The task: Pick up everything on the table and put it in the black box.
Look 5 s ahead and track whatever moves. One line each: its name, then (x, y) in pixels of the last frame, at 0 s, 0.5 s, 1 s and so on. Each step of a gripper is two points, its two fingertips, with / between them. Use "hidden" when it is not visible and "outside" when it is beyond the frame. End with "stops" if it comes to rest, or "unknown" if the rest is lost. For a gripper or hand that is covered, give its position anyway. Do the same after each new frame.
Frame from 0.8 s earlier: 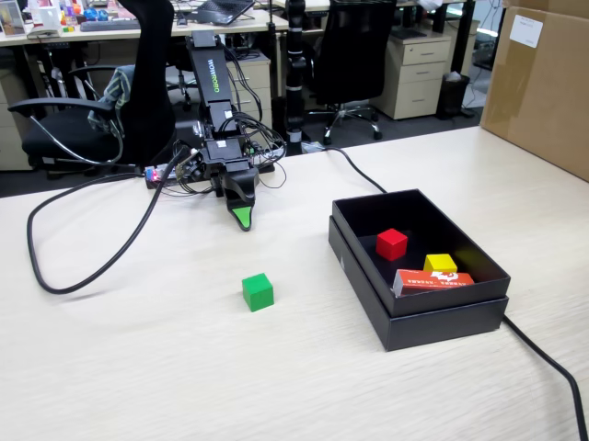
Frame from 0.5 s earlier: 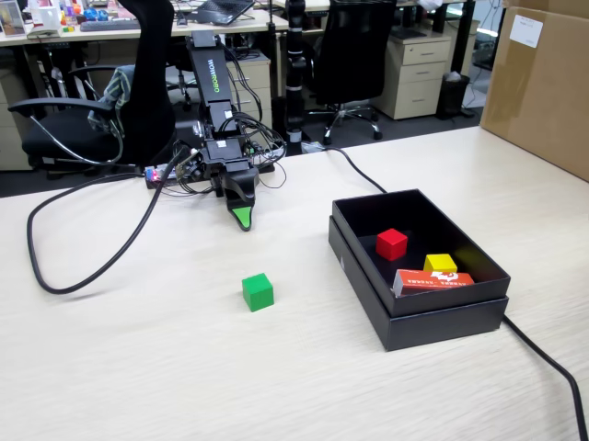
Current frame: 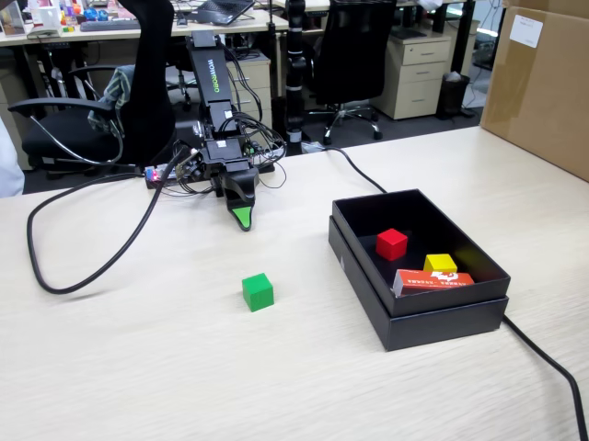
green cube: (258, 292) (258, 292) (258, 292) (258, 292) (258, 292) (258, 292) (297, 236) (357, 202) (382, 244) (379, 255) (379, 255)
black robot gripper: (246, 230)/(247, 228) (246, 230)/(247, 228) (246, 222)/(252, 220) (247, 214)/(258, 213) (253, 261)/(262, 269) (256, 290)/(261, 306) (292, 241)/(305, 250) (349, 210)/(370, 214) (372, 246)/(390, 257) (367, 251)/(405, 258) (329, 152)/(362, 122)

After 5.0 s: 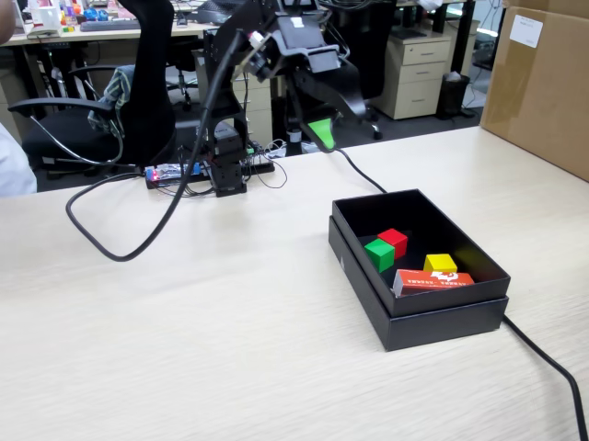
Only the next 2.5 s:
black robot gripper: (329, 152)/(362, 122) (258, 179)/(260, 149) (246, 217)/(247, 211) (243, 227)/(244, 225) stops

